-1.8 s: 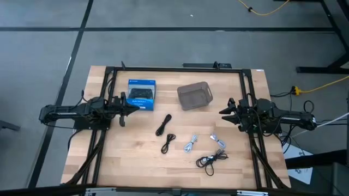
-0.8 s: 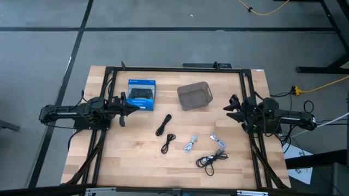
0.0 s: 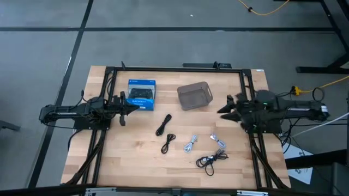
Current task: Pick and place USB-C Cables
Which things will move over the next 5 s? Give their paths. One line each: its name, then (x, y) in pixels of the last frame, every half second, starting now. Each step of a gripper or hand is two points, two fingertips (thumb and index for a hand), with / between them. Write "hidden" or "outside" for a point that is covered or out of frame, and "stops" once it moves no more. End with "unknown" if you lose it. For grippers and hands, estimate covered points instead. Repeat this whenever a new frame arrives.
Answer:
light gray coiled cable: (218, 141) (218, 141) (218, 141) (218, 141) hidden hidden (187, 98) stops
right gripper: (216, 112)/(220, 117) (216, 125)/(215, 130) (216, 134)/(213, 139) (211, 130)/(209, 133) (198, 114)/(196, 117) (194, 107)/(191, 113) (191, 100)/(187, 108) (190, 109)/(188, 118) (189, 128)/(193, 137) (189, 138)/(194, 144) (190, 140)/(193, 145)

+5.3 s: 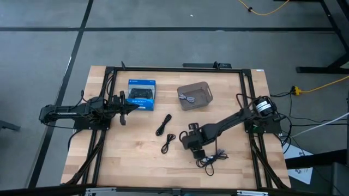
large black cable bundle: (212, 161) (212, 161) (212, 161) (212, 161) (212, 161) (212, 161) (212, 161) (213, 161) (205, 150) (196, 139) hidden
right gripper: (190, 142)/(192, 145) (191, 137)/(192, 139) (197, 106)/(197, 108) (198, 93)/(196, 98) (192, 93)/(190, 104) (203, 130)/(204, 140) (212, 151)/(213, 162) (214, 157)/(215, 161) (206, 149)/(206, 151) (195, 122)/(194, 125) (193, 95)/(192, 98)

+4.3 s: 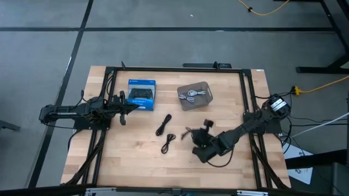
large black cable bundle: (196, 139) hidden (192, 95) stops
tightly coiled black cable: (164, 125) (164, 125) (164, 125) (164, 125) (164, 125) (164, 125) (164, 125) (164, 125) (164, 125) (161, 122) (156, 122)
right gripper: (197, 139)/(196, 142) (194, 103)/(193, 106) (193, 95)/(192, 97) (194, 95)/(193, 98) (194, 94)/(192, 100) (192, 92)/(189, 101) (178, 96)/(176, 107) (160, 114)/(163, 124) (162, 120)/(166, 127) (163, 120)/(165, 123) (159, 121)/(159, 123)

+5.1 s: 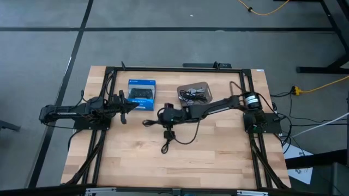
tightly coiled black cable: (155, 122) (188, 96) hidden hidden hidden (198, 95) stops
looped black cable: (168, 143) (168, 143) (168, 143) (168, 143) (168, 143) (168, 143) (168, 143) (168, 143) (166, 137) (177, 122) (187, 106)
right gripper: (158, 121)/(158, 124) (189, 98)/(188, 99) (200, 91)/(198, 93) (199, 92)/(195, 97) (188, 91)/(183, 102) (173, 113)/(174, 121) (169, 130)/(173, 138) (168, 140)/(171, 143) (167, 136)/(168, 138) (178, 120)/(177, 124) (189, 103)/(186, 109)

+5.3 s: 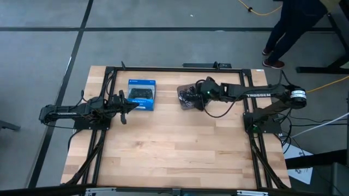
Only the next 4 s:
right gripper: (195, 94)/(191, 100) (201, 104)/(199, 110) (206, 114)/(207, 120) (214, 117)/(217, 124) (219, 113)/(222, 121) stops
hand on the right: outside outside outside (231, 5)/(235, 7) (188, 17)/(190, 22) (160, 24)/(161, 32) (68, 61)/(73, 62) (31, 100)/(36, 105) outside

